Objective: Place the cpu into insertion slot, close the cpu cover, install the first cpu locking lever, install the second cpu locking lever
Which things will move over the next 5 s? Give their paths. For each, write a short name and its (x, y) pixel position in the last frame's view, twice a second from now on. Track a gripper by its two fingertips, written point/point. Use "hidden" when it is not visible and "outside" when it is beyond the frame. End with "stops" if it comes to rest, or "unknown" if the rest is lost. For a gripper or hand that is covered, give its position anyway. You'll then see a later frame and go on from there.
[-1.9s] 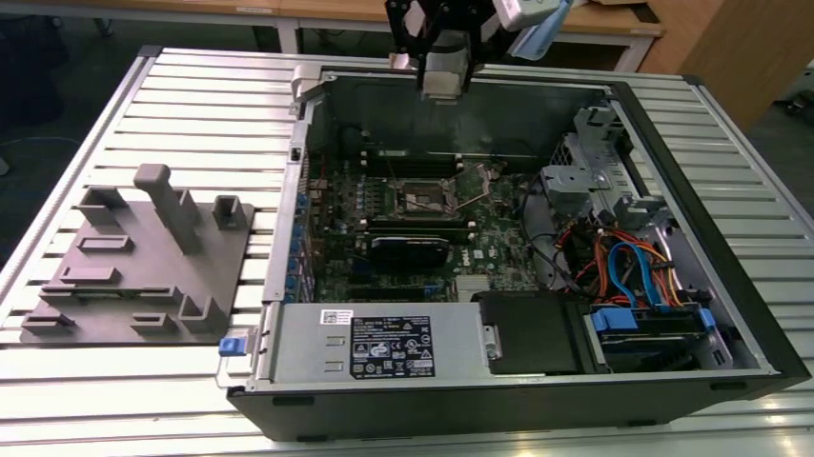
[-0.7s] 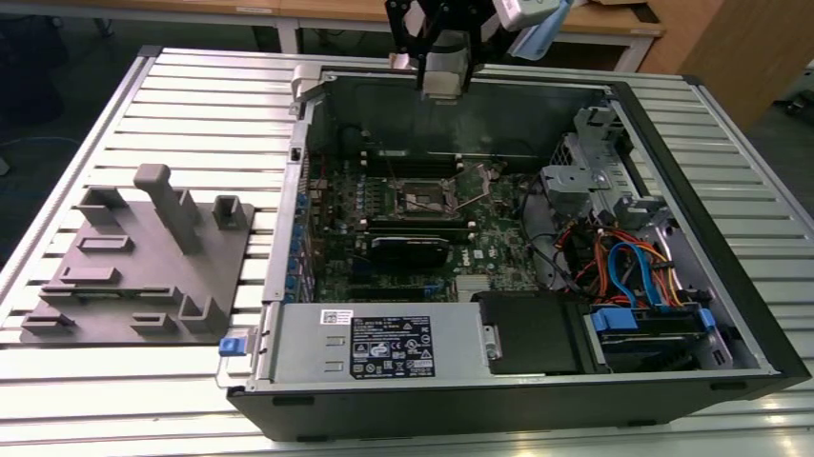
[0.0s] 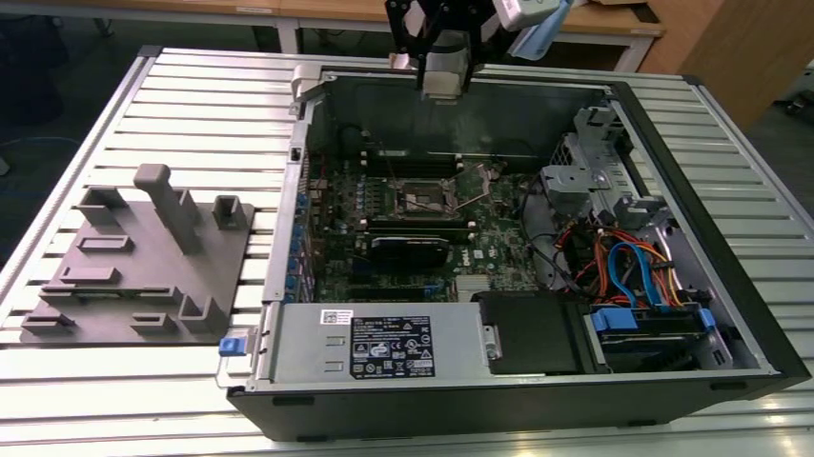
square silver CPU: (441, 85) (442, 85) (443, 85) (444, 85) (444, 86) (444, 87) (443, 90) (442, 95) (441, 100) (440, 105) (440, 109)
gripper: (457, 97)/(420, 95) (458, 98)/(421, 94) (459, 99)/(422, 94) (460, 100)/(423, 93) (460, 101)/(424, 93) (461, 103)/(424, 93) (460, 107)/(424, 97) (459, 111)/(424, 102) (459, 116)/(424, 105) (458, 122)/(424, 110) (458, 126)/(425, 112)

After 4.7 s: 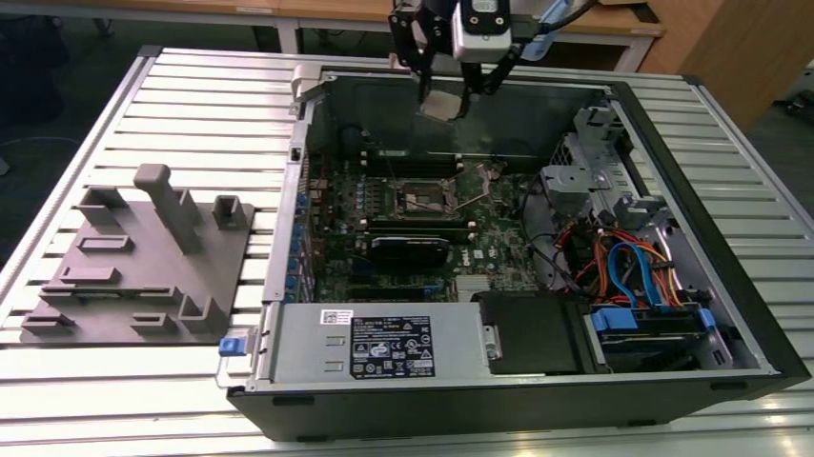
square silver CPU: (440, 107) (440, 110) (440, 113) (440, 116) (440, 119) (440, 120) (440, 121) (440, 121) stops
gripper: (458, 123)/(425, 111) (458, 127)/(426, 113) (457, 131)/(427, 116) (457, 135)/(428, 118) (456, 138)/(429, 120) (456, 139)/(430, 121) (456, 139)/(430, 121) (456, 139)/(430, 121) (456, 140)/(430, 122) (455, 144)/(432, 125) (454, 148)/(433, 127)

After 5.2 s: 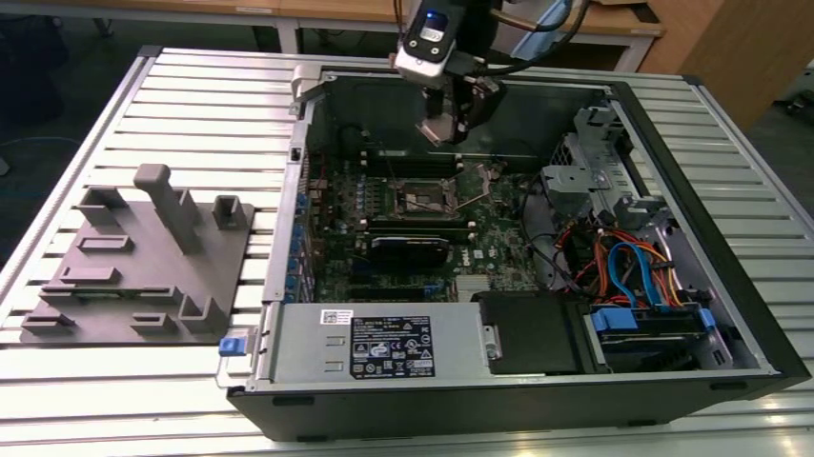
gripper: (454, 149)/(433, 128) (454, 151)/(435, 129) (454, 151)/(435, 129) (452, 152)/(433, 130) (450, 153)/(433, 131) (449, 155)/(433, 132) (448, 155)/(432, 132) (448, 155)/(432, 132) (447, 156)/(433, 133) (446, 159)/(434, 135) (444, 164)/(435, 140)

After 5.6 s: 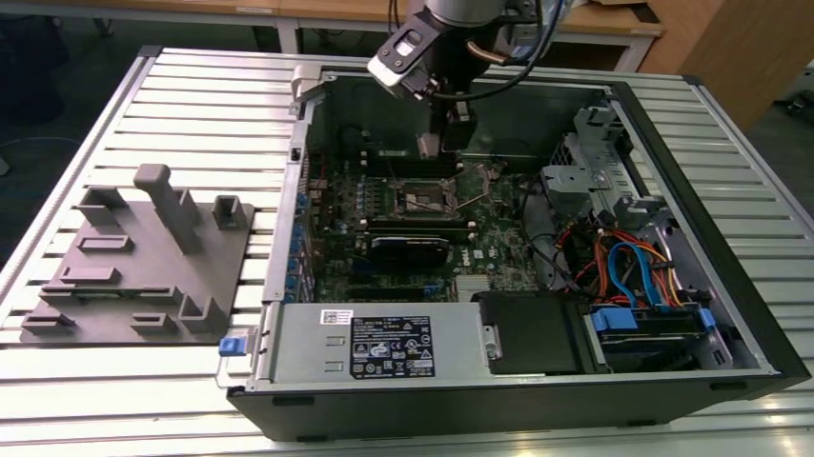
square silver CPU: (436, 141) (436, 144) (435, 146) (435, 146) (435, 147) (435, 149) (434, 153) (434, 158) stops
gripper: (442, 168)/(436, 144) (441, 171)/(437, 147) (441, 172)/(437, 148) (441, 172)/(437, 148) (441, 172)/(437, 148) (440, 175)/(436, 151) (439, 180)/(435, 156) (438, 184)/(434, 160) stops

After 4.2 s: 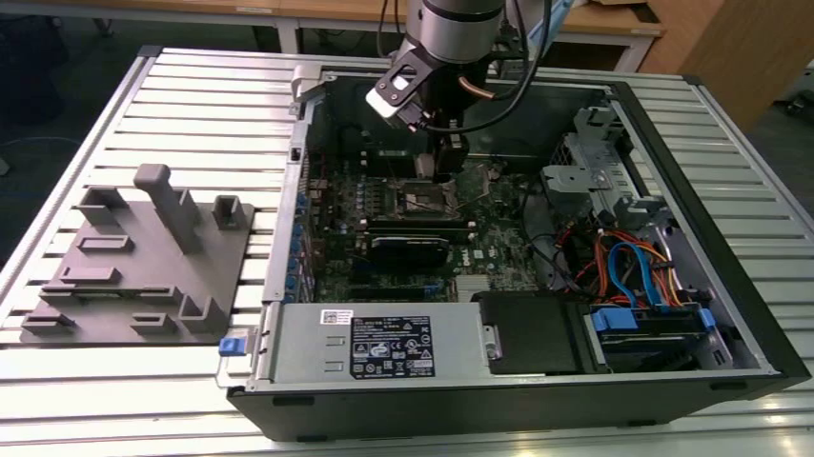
square silver CPU: (432, 164) (432, 164) (432, 164) (432, 165) (431, 169) (430, 172) (429, 175) (428, 176) (427, 179) (426, 182) (426, 187)
gripper: (438, 187)/(433, 163) (438, 187)/(433, 163) (438, 187)/(433, 164) (437, 189)/(433, 166) (436, 193)/(432, 169) (432, 196)/(429, 172) (431, 197)/(429, 173) (431, 198)/(428, 175) (429, 201)/(426, 178) (427, 205)/(425, 181) (427, 209)/(424, 185)

